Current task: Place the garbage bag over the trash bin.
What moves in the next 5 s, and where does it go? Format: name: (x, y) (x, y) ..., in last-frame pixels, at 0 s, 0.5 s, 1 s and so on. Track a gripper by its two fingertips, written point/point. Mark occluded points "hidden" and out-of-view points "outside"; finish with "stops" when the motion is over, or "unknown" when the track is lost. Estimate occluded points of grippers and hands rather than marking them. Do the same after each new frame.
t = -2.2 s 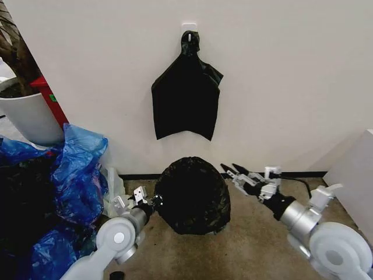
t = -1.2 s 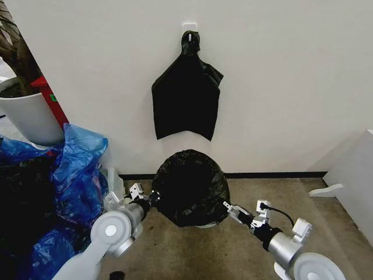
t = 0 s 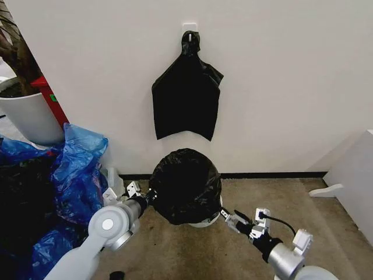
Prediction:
black garbage bag: (185, 187) (190, 190) (194, 187) (191, 191) (199, 197) (207, 203) (209, 210) (207, 212) stops
white round trash bin: (188, 190) (192, 192) (195, 191) (192, 193) (199, 198) (207, 204) (209, 211) (206, 213) stops
robot's left gripper: (158, 191)/(158, 191) (162, 193)/(162, 193) (164, 193)/(165, 193) (161, 191)/(161, 191) (161, 194)/(161, 194) (175, 197)/(175, 197) (182, 199)/(183, 199) (171, 202)/(181, 200) (160, 198)/(179, 192) (154, 197)/(174, 194) (160, 194)/(179, 197)
robot's right gripper: (232, 209)/(218, 205) (216, 216)/(201, 213) (222, 218)/(205, 215) (220, 219)/(202, 221) (234, 187)/(213, 190) (253, 173)/(231, 173) (256, 171)/(235, 169) (255, 171)/(234, 169) (253, 172)/(231, 170) (253, 173)/(232, 171) (251, 175)/(230, 173)

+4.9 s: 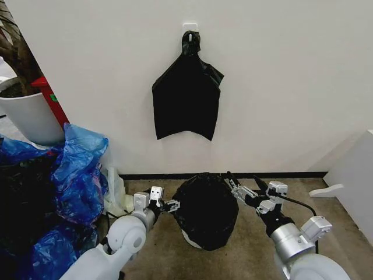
robot's left gripper: (159, 196)/(179, 198) (168, 191)/(187, 198) (159, 164)/(181, 169) (95, 159)/(122, 162) (94, 192)/(122, 192) stops
robot's right gripper: (251, 175)/(230, 173) (247, 178)/(225, 177) (258, 170)/(234, 171) (279, 177)/(252, 179) (280, 196)/(253, 198) stops

